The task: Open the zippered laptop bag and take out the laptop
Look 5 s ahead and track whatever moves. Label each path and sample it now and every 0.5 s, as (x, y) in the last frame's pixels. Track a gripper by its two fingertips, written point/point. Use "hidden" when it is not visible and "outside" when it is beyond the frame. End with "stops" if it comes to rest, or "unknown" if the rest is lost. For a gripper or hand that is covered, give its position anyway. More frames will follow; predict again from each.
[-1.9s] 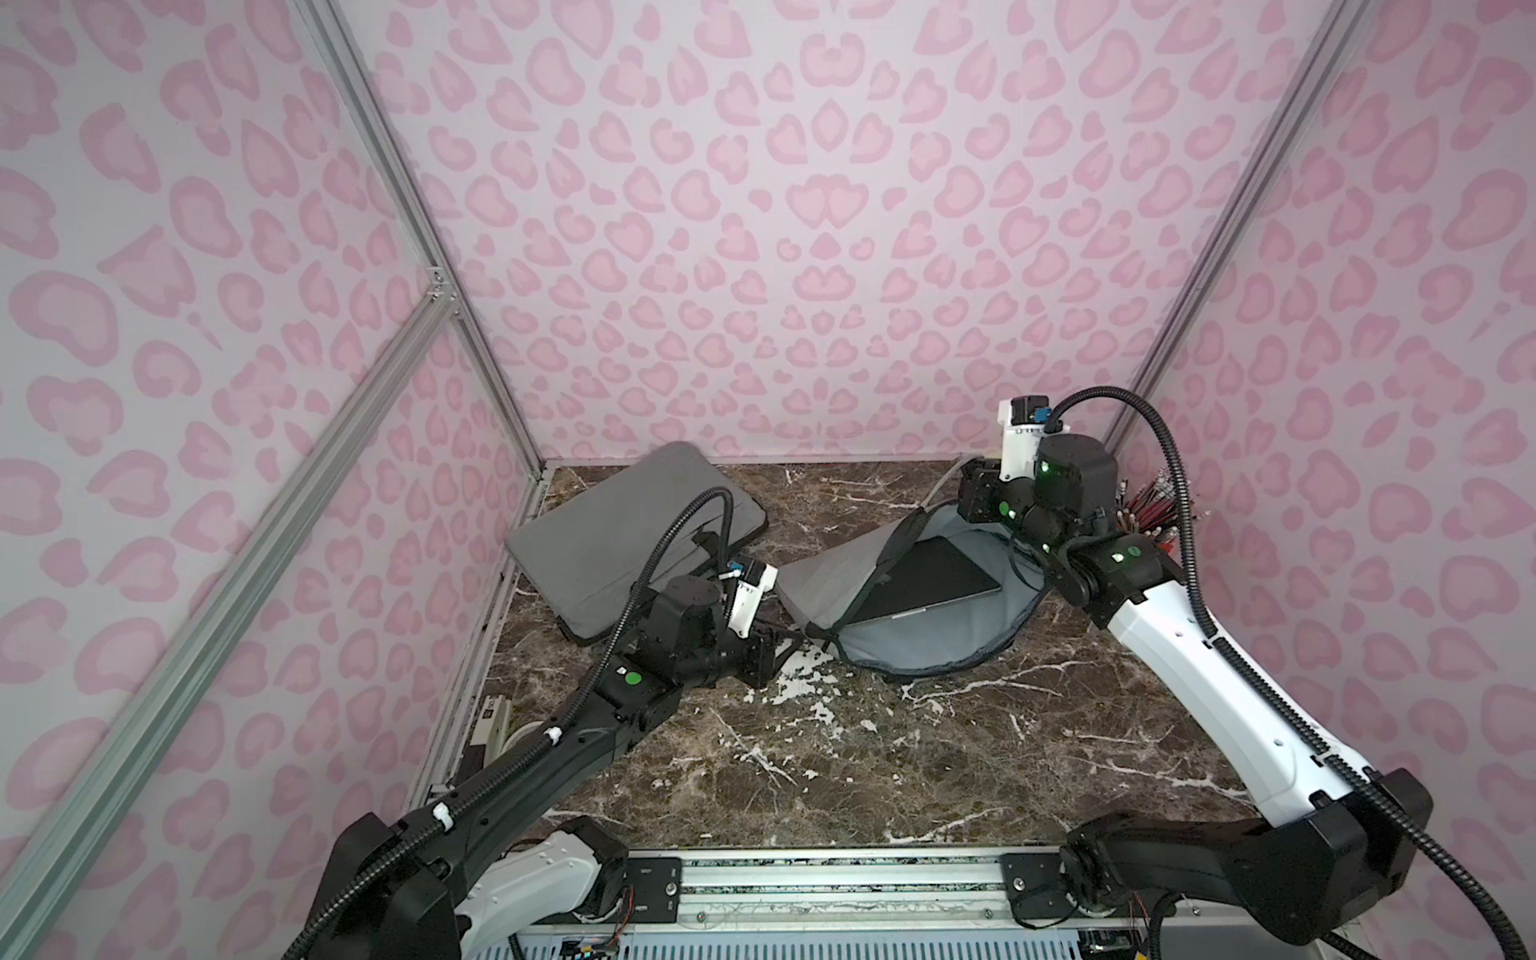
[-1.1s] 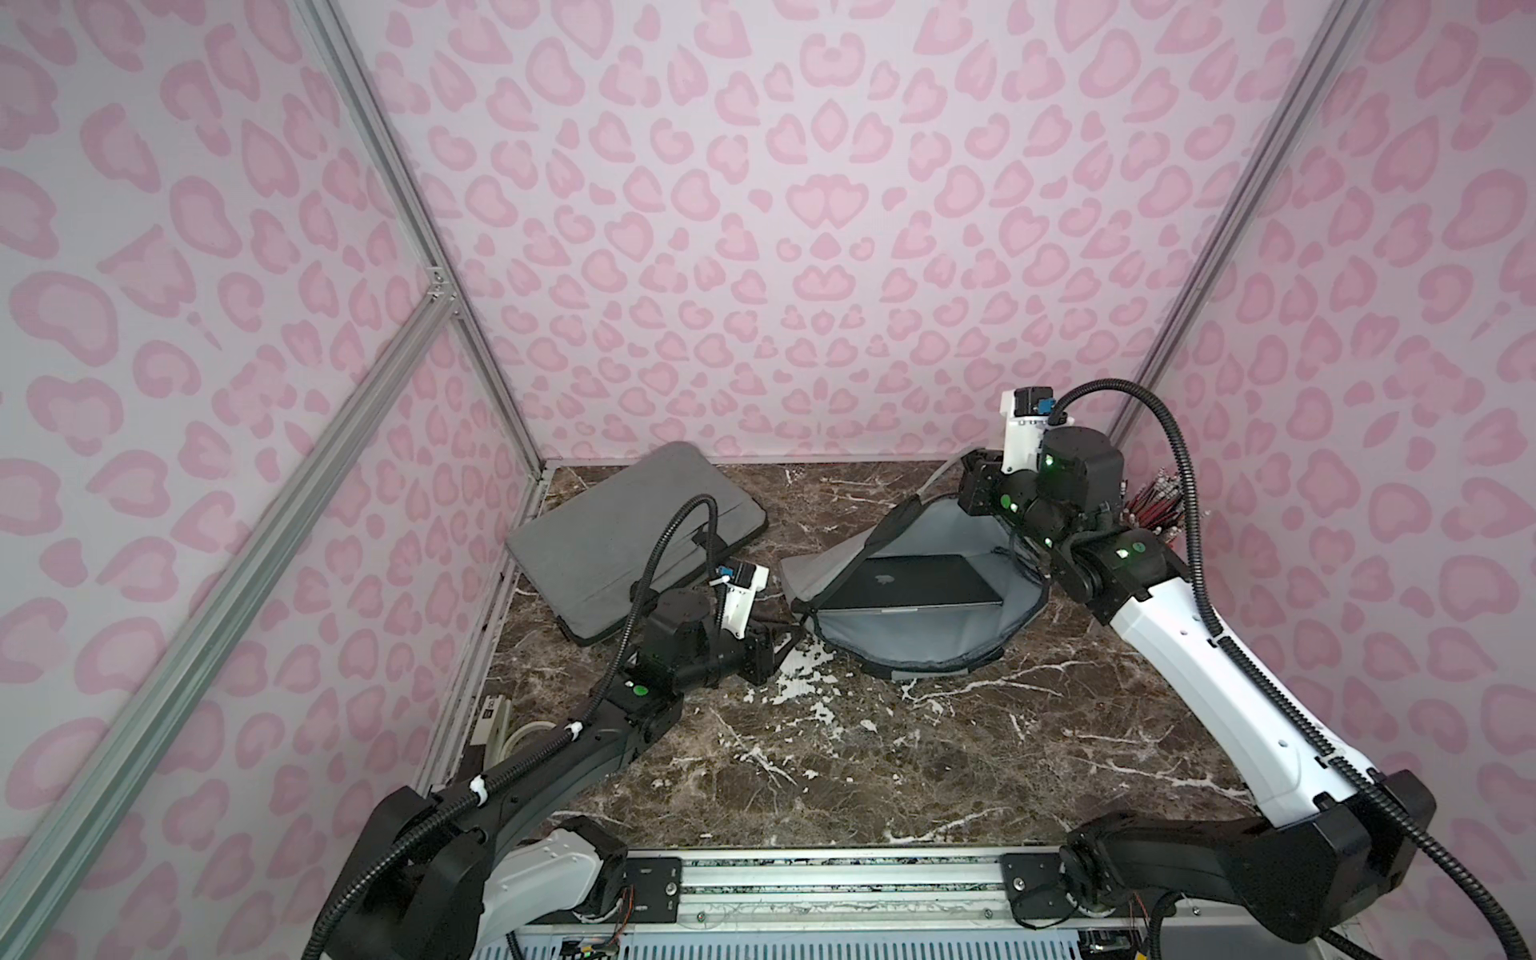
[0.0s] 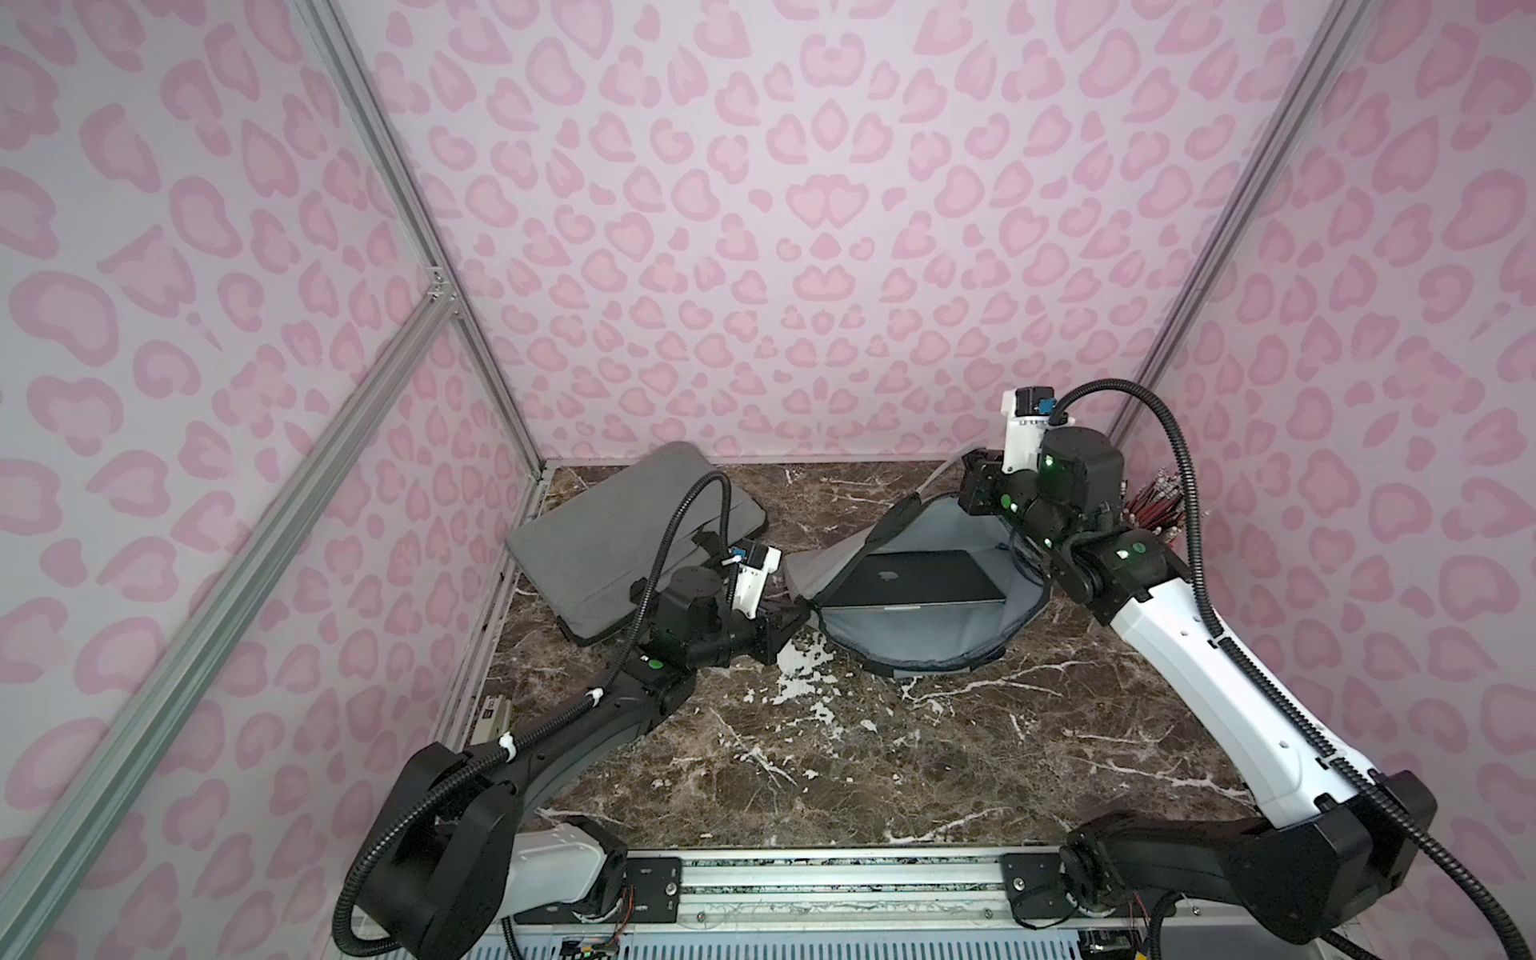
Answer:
robot's left gripper: (807, 613)/(810, 615) (802, 616)/(802, 616) (791, 618)/(792, 618) (799, 604)/(808, 609) (806, 617)/(814, 623) (809, 619)/(817, 624) (820, 622)/(820, 622) (802, 618)/(802, 618) (792, 606)/(793, 607) (844, 566)/(883, 603) (903, 539)/(922, 555)
robot's right gripper: (963, 453)/(965, 453) (964, 452)/(966, 452) (964, 451)/(966, 451) (964, 453)/(966, 453) (961, 455)/(964, 455) (958, 457)/(960, 457) (957, 458)/(959, 458) (960, 460)/(962, 460) (965, 480)/(967, 480) stops

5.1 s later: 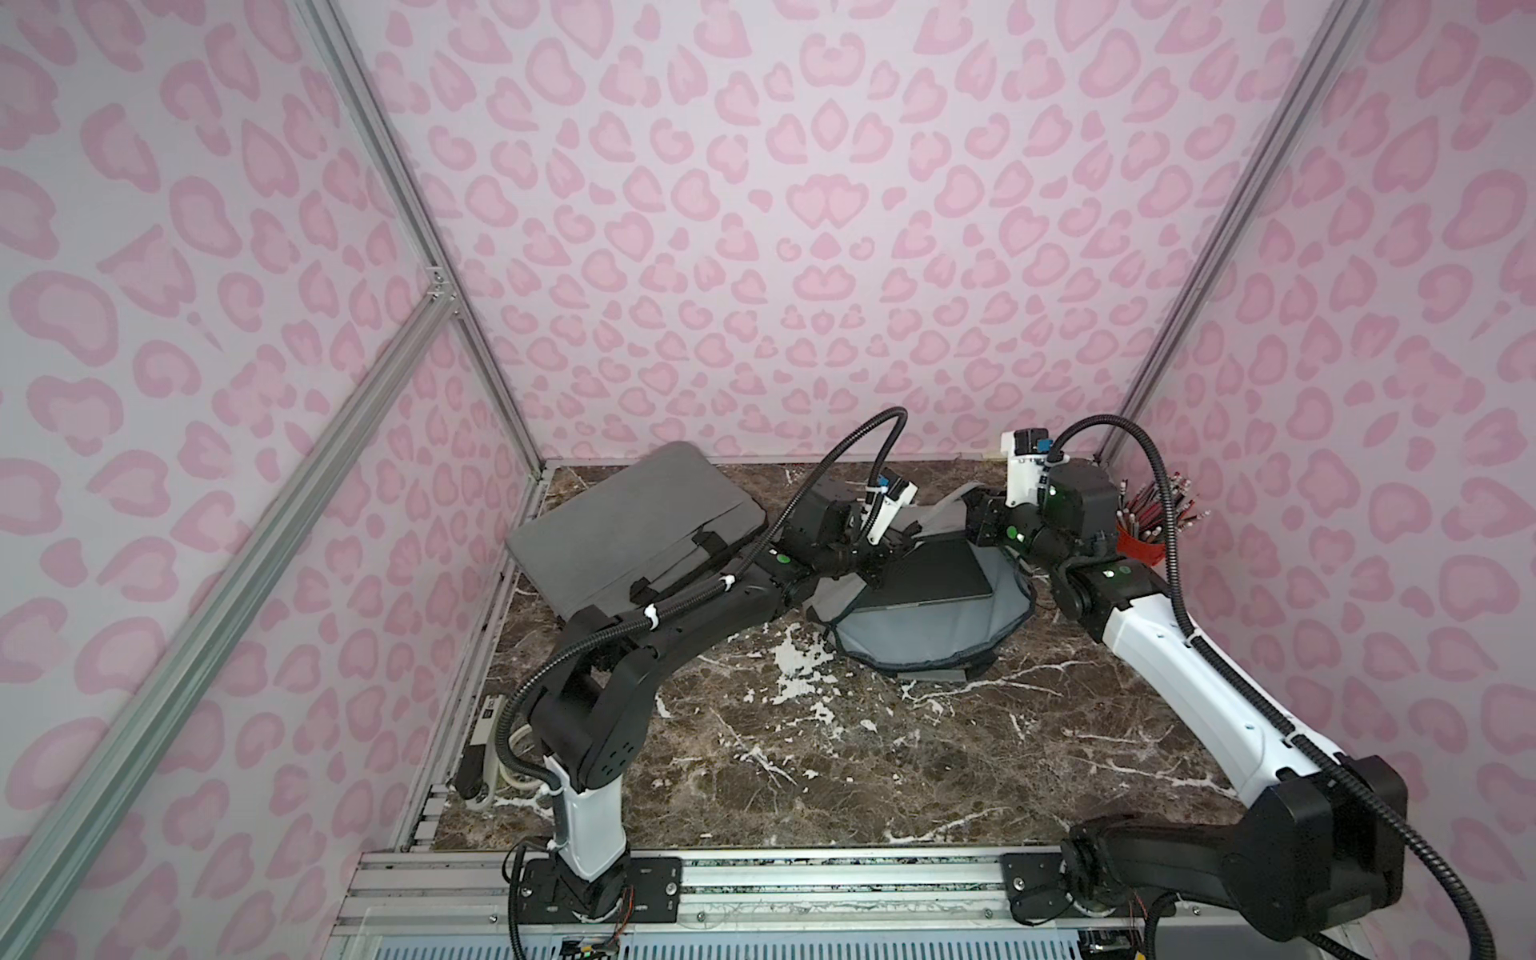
grey laptop bag with blue lining: (924, 583) (925, 580) (923, 574) (921, 569) (919, 565) (919, 562) (917, 562) (915, 552) (903, 543) (891, 544) (887, 543)
dark grey laptop: (912, 566) (912, 561) (910, 556) (910, 553) (912, 550) (914, 550) (914, 552) (916, 548) (923, 549) (932, 563) (956, 570)
robot's left gripper: (911, 541)/(914, 544) (910, 531)/(912, 532) (908, 529)/(909, 530) (910, 517)/(912, 517) (916, 506)/(917, 506) (916, 504)/(918, 505) (917, 513)/(919, 513) (917, 511)/(918, 512) (905, 515)/(906, 516) (879, 535)/(881, 535) (886, 523)/(888, 524)
robot's right gripper: (965, 490)/(966, 490) (971, 506)/(983, 509) (1022, 540)/(1050, 553) (1010, 590)/(1023, 609) (953, 564)/(963, 579) (935, 579)/(946, 597) (916, 567)/(927, 583) (907, 564)/(911, 571) (920, 555)/(922, 558) (944, 560)/(946, 563) (974, 570)/(976, 574)

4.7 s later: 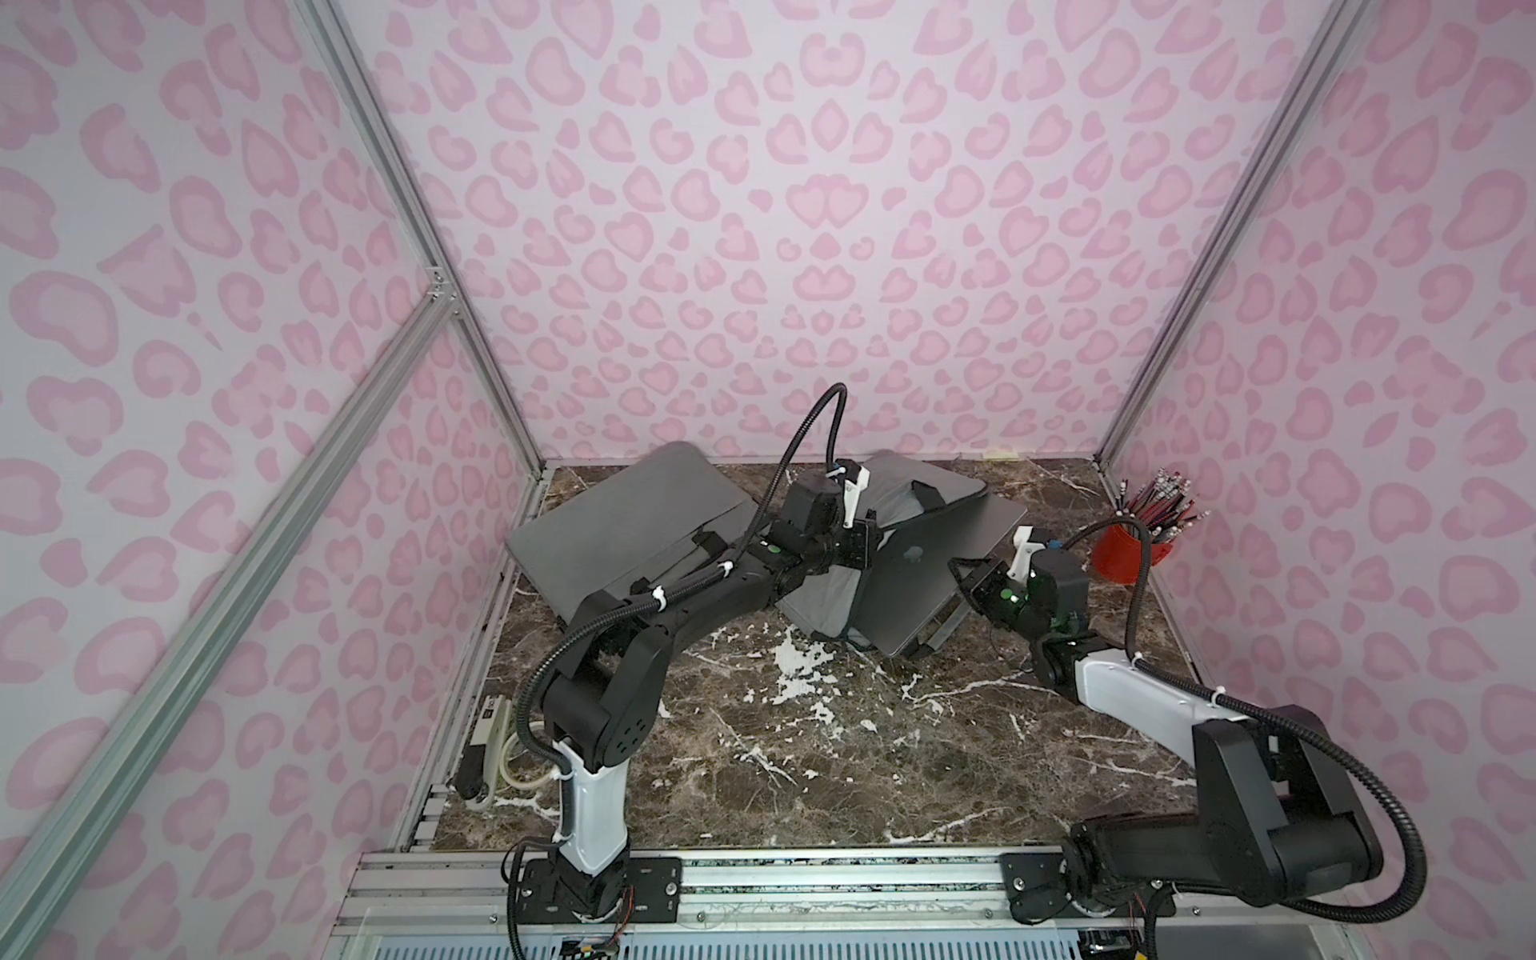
dark grey laptop: (936, 569) (970, 570) (1003, 572) (1037, 574) (1064, 556) (1075, 541) (1068, 534) (1068, 533) (1074, 527) (1082, 526) (1088, 529)
robot's left gripper: (881, 534)/(882, 534) (889, 521)/(890, 522) (901, 508)/(903, 508) (909, 498)/(911, 498) (899, 506)/(912, 505) (880, 487)/(931, 488) (831, 577)/(835, 578) (842, 632)/(842, 632) (882, 635)/(883, 635) (931, 621)/(932, 621) (928, 559)/(932, 560)
robot's right gripper: (953, 561)/(955, 565) (991, 574)/(994, 578) (1037, 582)/(1040, 586) (1060, 578)/(1064, 582) (1097, 556)/(1101, 560) (1112, 536)/(1116, 540) (1103, 536)/(1106, 541) (1104, 532)/(1108, 537) (1110, 526)/(1114, 530) (1116, 523)/(1120, 527) (1123, 527)/(1127, 531)

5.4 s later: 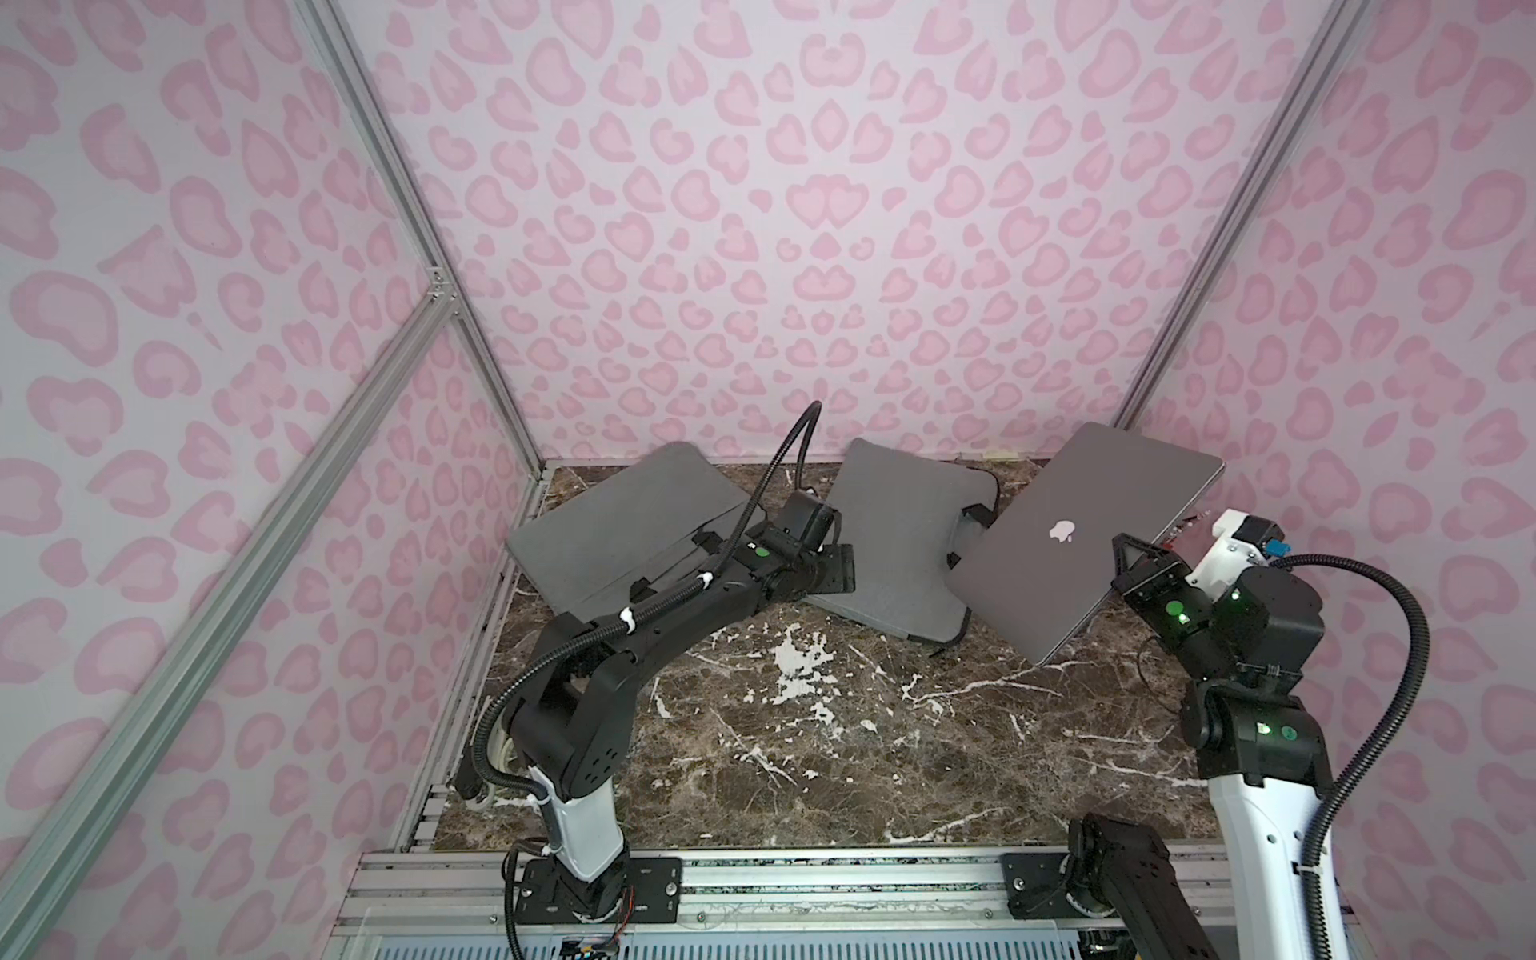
grey laptop bag with blue lining: (900, 540) (902, 540) (906, 540) (911, 540) (919, 532) (930, 528) stops
dark grey laptop: (1082, 542) (1070, 550) (1070, 544) (1070, 541) (1070, 556) (1067, 601) (1063, 646) (1037, 674) (1027, 665) stops
robot's left gripper: (812, 573)/(854, 570) (801, 607)/(847, 590) (817, 611)/(853, 596) (828, 594)/(830, 592) (828, 540)/(830, 540) (832, 511)/(834, 511) (832, 515)/(840, 514) (820, 507)/(845, 505) (819, 507)/(846, 505) (832, 506)/(861, 510) (835, 511)/(864, 517)
robot's right gripper: (1118, 536)/(1123, 541) (1110, 543)/(1114, 547) (1110, 537)/(1114, 541) (1110, 536)/(1113, 541) (1109, 540)/(1112, 545) (1097, 586)/(1099, 591) (1099, 650)/(1101, 656) (1076, 679)/(1077, 685) (1071, 674)/(1072, 680) stops

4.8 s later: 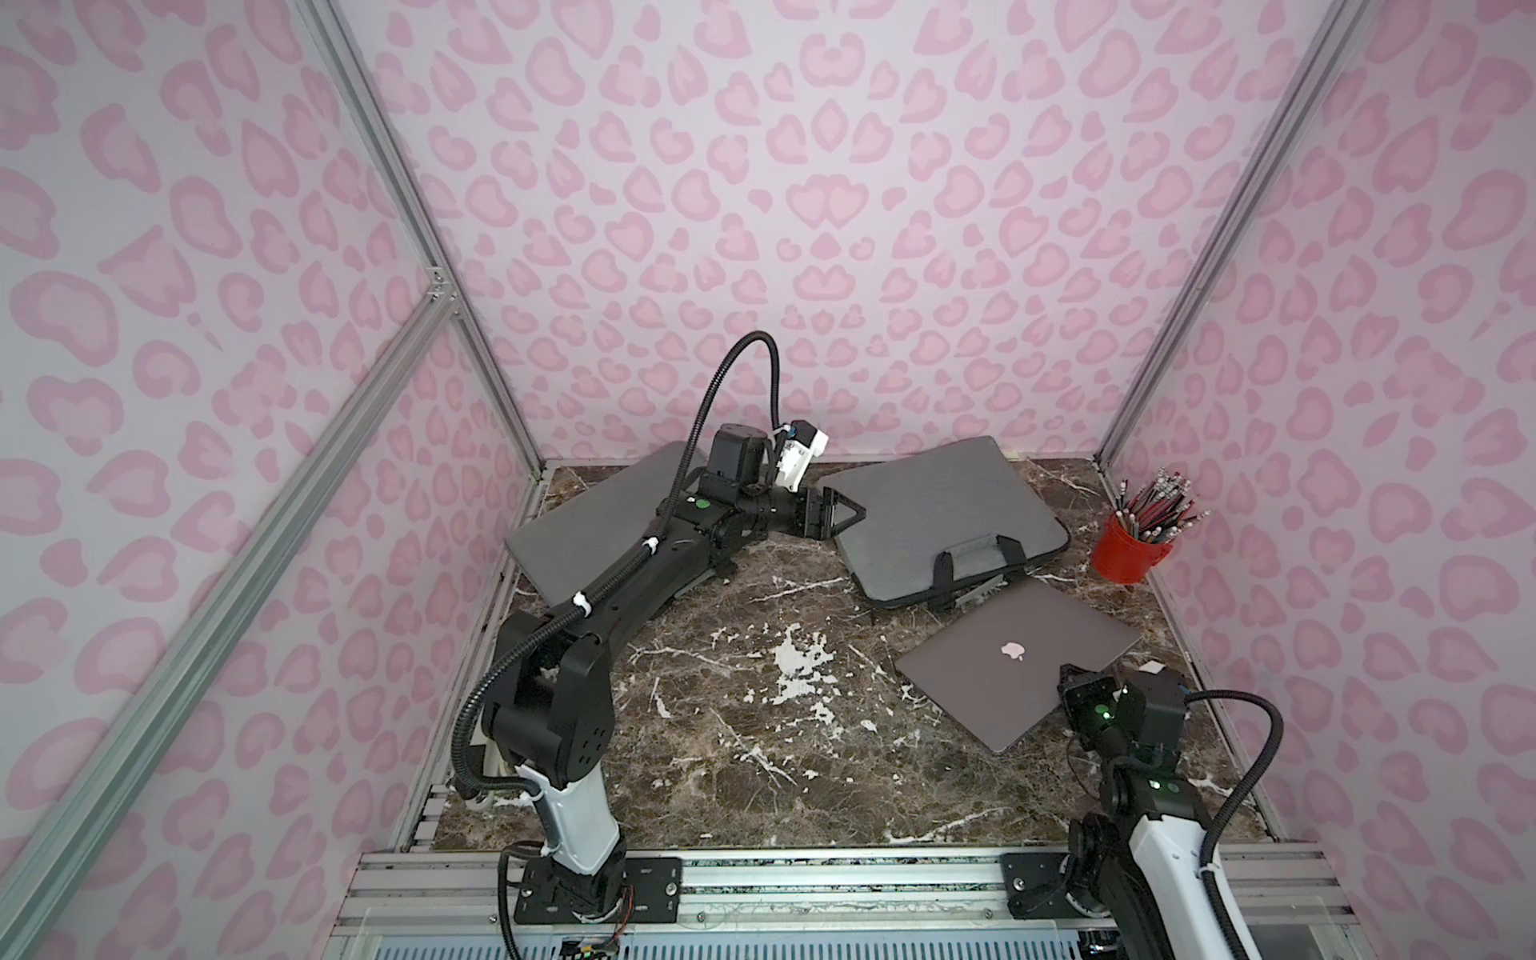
grey laptop bag with black handles: (636, 540) (636, 540) (636, 540) (636, 540) (636, 540) (636, 540) (636, 540) (636, 540) (707, 544) (734, 554) (755, 559)
robot's left gripper: (835, 508)/(864, 514) (839, 511)/(869, 518) (840, 512)/(870, 518) (835, 513)/(867, 520) (751, 539)/(793, 545) (707, 547)/(745, 568) (697, 546)/(730, 569) (707, 556)/(710, 558) (771, 565)/(774, 567) (776, 594)/(780, 597) (776, 617)/(779, 620)
robot's right gripper: (1064, 672)/(1068, 681) (1068, 684)/(1074, 698) (1073, 697)/(1081, 717) (1083, 710)/(1096, 738) (1104, 614)/(1152, 668) (1109, 577)/(1160, 626) (1112, 575)/(1160, 624) (1111, 576)/(1157, 626) (1068, 573)/(1108, 610) (965, 557)/(986, 570) (912, 544)/(926, 549)

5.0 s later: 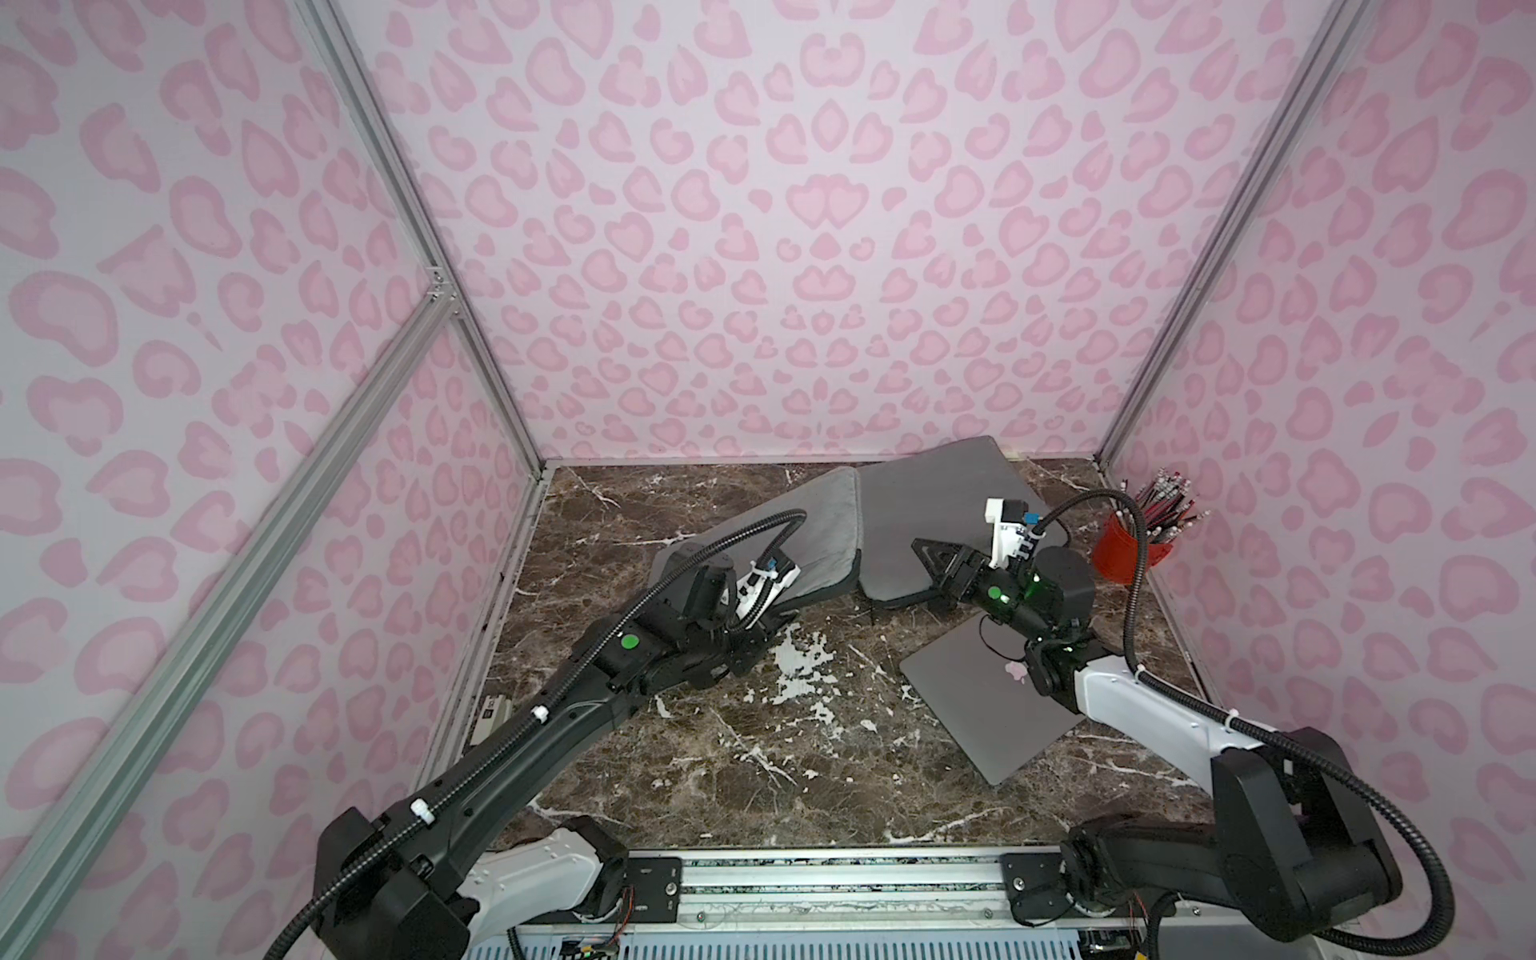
grey laptop bag with black handles: (756, 559) (768, 560) (778, 554) (792, 566) (806, 557) (814, 562) stops
robot's left gripper: (776, 616)/(779, 620) (772, 613)/(776, 617) (804, 600)/(807, 604) (834, 605)/(837, 609) (848, 605)/(852, 611) (771, 582)/(825, 621) (656, 672)/(706, 642) (684, 678)/(715, 636) (710, 650)/(720, 634) (711, 611)/(713, 608) (704, 597)/(706, 594)
robot's right gripper: (914, 543)/(928, 548) (918, 537)/(936, 541) (925, 545)/(958, 567) (891, 550)/(919, 579) (884, 570)/(888, 574) (894, 575)/(897, 579) (898, 575)/(901, 579) (898, 578)/(901, 582) (899, 579)/(901, 583) (892, 570)/(918, 587) (929, 559)/(980, 556)

